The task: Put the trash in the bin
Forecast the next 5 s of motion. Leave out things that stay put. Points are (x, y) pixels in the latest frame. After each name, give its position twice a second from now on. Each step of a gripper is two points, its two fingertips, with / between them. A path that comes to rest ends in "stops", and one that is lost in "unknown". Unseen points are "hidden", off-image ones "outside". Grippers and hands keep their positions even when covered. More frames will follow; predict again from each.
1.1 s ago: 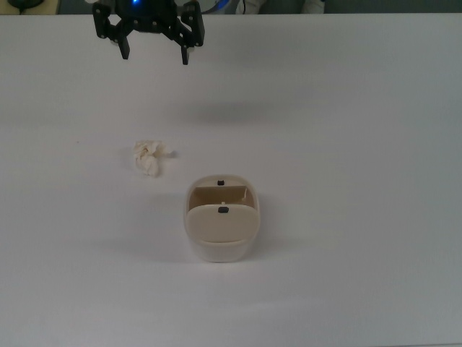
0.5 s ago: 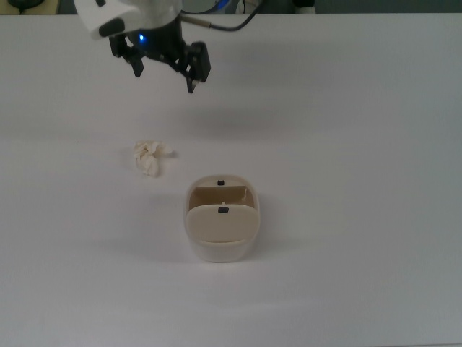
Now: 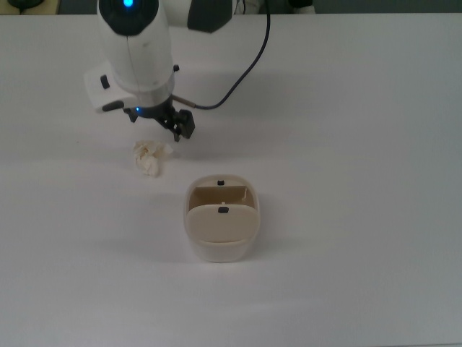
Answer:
crumpled white tissue: (150, 156) (150, 156) (150, 157) (140, 153) (146, 144) (187, 157) (212, 187) hidden hidden hidden hidden
gripper: (137, 119)/(177, 137) (128, 143)/(165, 161) (134, 151)/(163, 166) (130, 155)/(142, 160) (137, 139)/(151, 142) (174, 159)/(190, 157) (196, 195)/(222, 189) (185, 191)/(234, 180) (167, 140)/(215, 134) (135, 59)/(189, 64) (109, 33)/(166, 40)

